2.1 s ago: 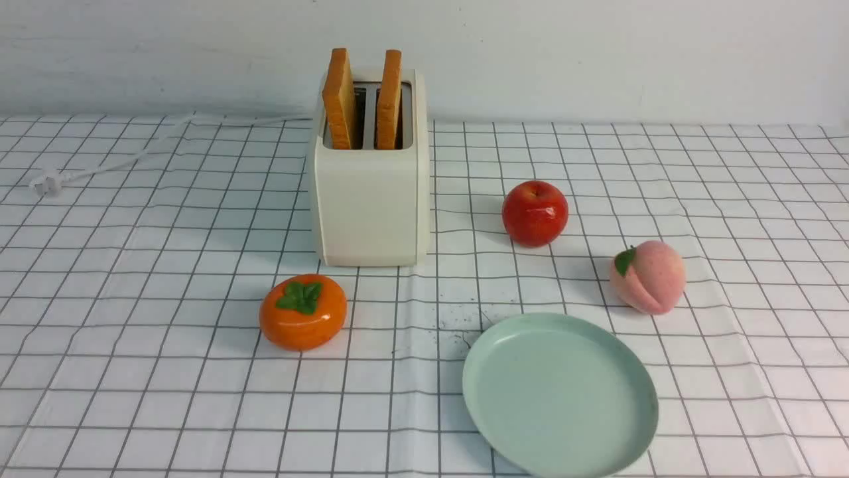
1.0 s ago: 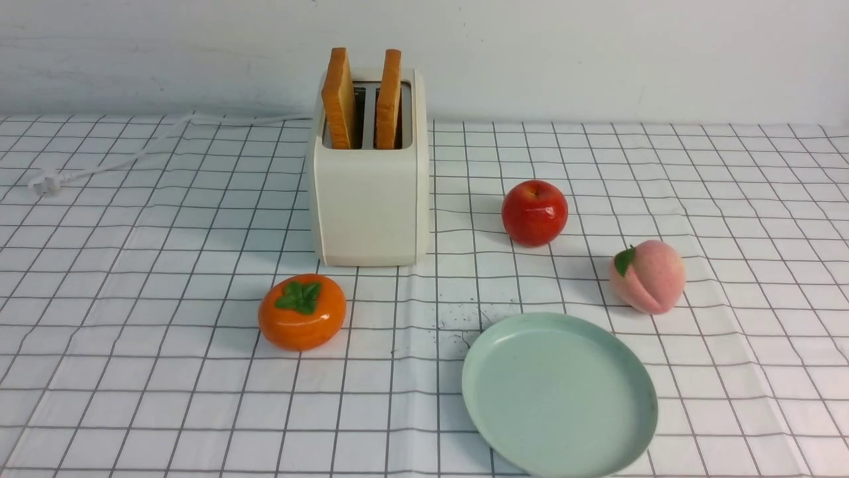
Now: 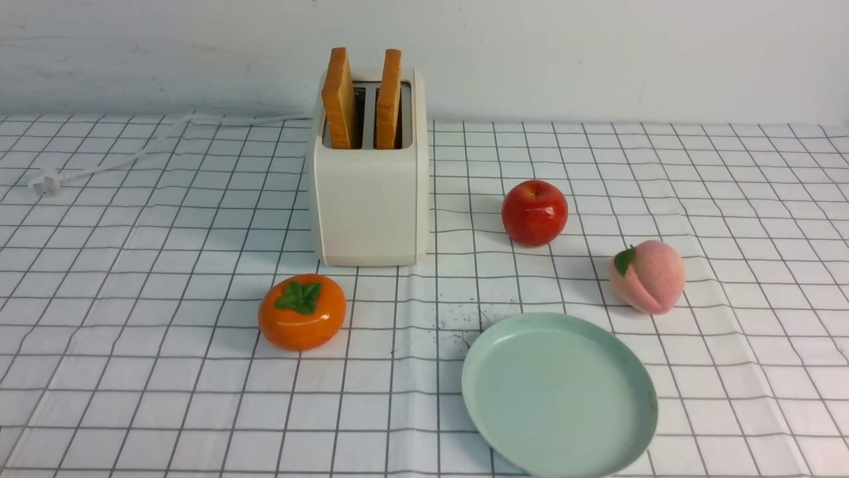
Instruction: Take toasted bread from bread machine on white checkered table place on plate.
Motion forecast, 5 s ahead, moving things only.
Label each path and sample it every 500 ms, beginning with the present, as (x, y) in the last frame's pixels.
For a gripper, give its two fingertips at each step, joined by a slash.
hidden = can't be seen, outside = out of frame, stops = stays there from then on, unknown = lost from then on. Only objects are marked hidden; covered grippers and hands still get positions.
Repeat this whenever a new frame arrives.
slice of toast: (341, 109) (341, 109) (341, 109) (341, 109) (341, 109) (341, 109) (341, 109) (343, 104) (346, 84) (351, 28) (469, 166)
robot's left gripper: outside outside (86, 279)/(86, 279) (294, 134)/(294, 134) (319, 99)/(369, 97) (330, 79)/(370, 81) (322, 48)/(368, 52) (338, 84)/(375, 89) (349, 69)/(357, 70) outside (433, 134)/(441, 130)

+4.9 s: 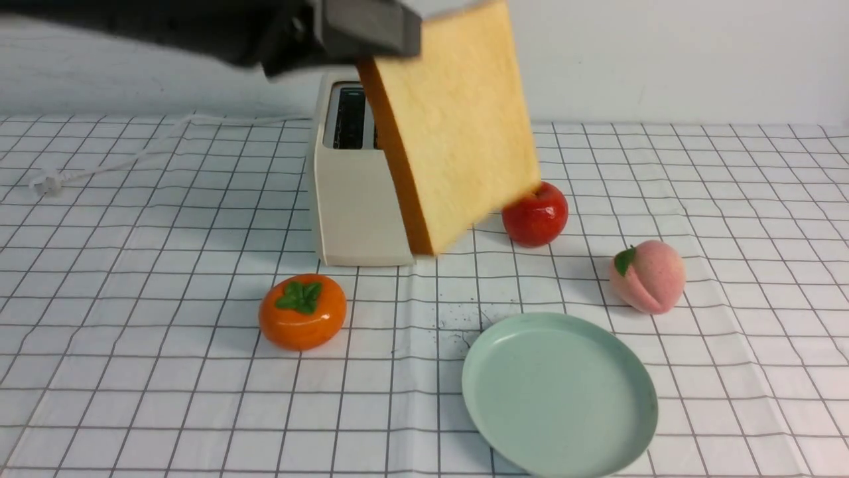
slice of toast: (451, 127) (543, 319) (541, 308) (565, 356) (567, 392) (560, 397) (554, 401) stops
robot's left gripper: (398, 42)/(408, 38) (504, 253)/(512, 252) (499, 252)/(508, 251) (535, 312)/(543, 310) (534, 346)/(541, 344) (503, 295)/(561, 293) (459, 105)/(460, 105) (237, 82)/(237, 82) (140, 308)/(140, 308) (34, 363)/(34, 363) outside
robot's right gripper: outside outside outside outside outside outside outside outside (826, 325)/(831, 324) (701, 234)/(706, 233) (501, 158)/(508, 157)

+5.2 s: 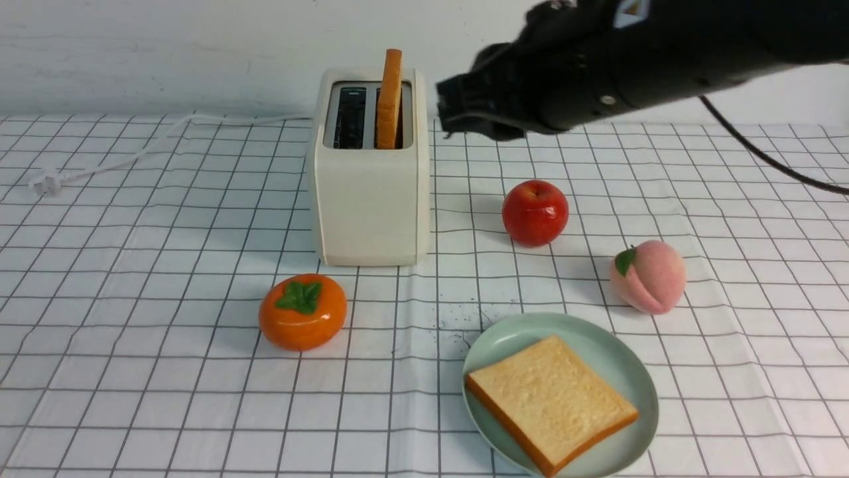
slice of toast: (389, 109) (389, 109) (389, 109) (387, 108) (386, 87) (505, 118) (654, 163) (657, 366) (578, 341) (569, 348) (576, 367)
robot's right gripper: (441, 114)/(457, 111) (347, 77)/(401, 63) (362, 106)/(413, 100) (379, 111)/(394, 110) (381, 95)/(392, 94) outside (673, 112)/(689, 106) (684, 321)/(696, 320) (611, 308)/(617, 312) (587, 315)/(596, 324) (641, 342)/(682, 354)

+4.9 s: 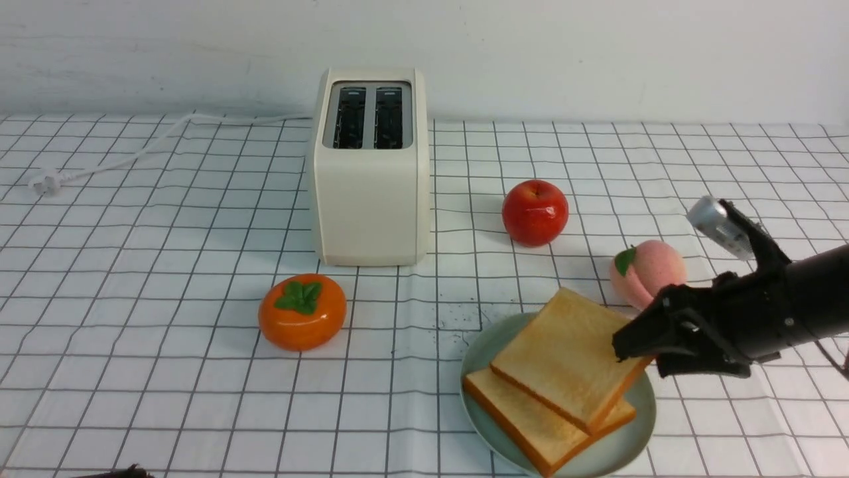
robot's left gripper: outside (137, 429)/(137, 429) (51, 414)/(51, 414) outside outside outside outside outside (16, 445)/(16, 445) outside outside
robot's right gripper: (609, 344)/(645, 361) (763, 288)/(790, 291) outside outside outside outside stops

